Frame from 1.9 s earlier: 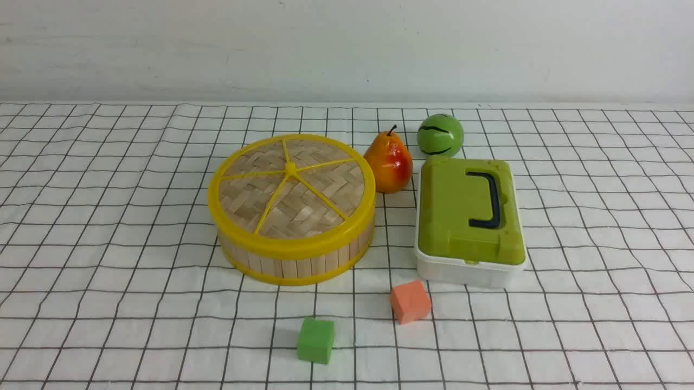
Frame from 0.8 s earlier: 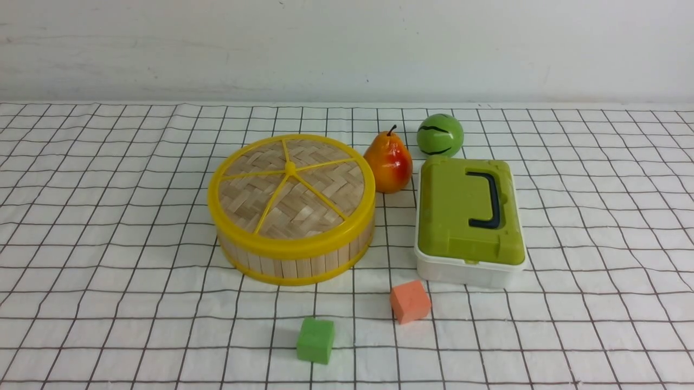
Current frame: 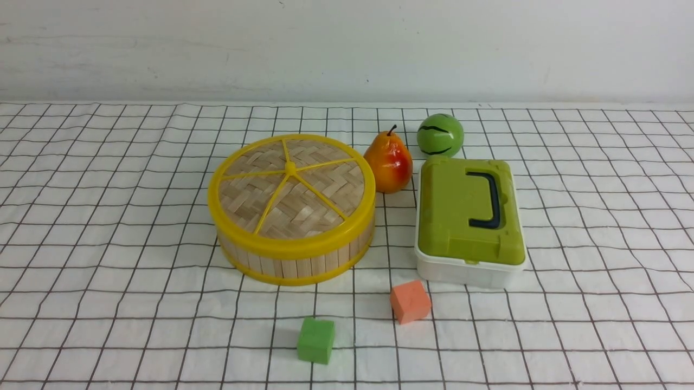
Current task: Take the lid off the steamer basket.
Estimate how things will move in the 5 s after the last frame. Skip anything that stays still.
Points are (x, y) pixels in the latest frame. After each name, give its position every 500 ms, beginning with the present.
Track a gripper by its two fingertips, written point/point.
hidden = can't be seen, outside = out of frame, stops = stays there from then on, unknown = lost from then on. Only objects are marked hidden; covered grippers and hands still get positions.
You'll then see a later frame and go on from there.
yellow-rimmed woven steamer lid: (292, 194) (292, 194) (292, 194) (292, 194) (292, 194) (292, 194) (292, 194) (292, 194) (292, 194) (292, 195) (250, 119)
robot's left gripper: outside outside outside outside outside (53, 225)/(54, 225) (298, 246)/(299, 246) (280, 157)/(283, 158) (277, 142)/(309, 148) (286, 162)/(297, 164) (262, 93)/(272, 94)

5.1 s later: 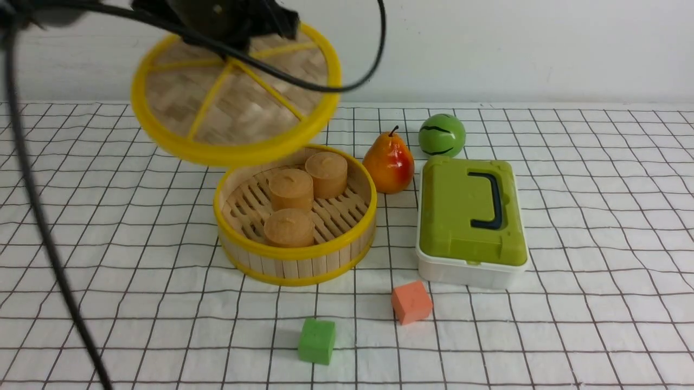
yellow-rimmed woven steamer lid: (236, 94) (82, 182) (111, 247) stops
robot's left gripper: (220, 40)/(231, 42) (73, 143)/(84, 143) (102, 220)/(116, 219) outside outside outside outside outside stops

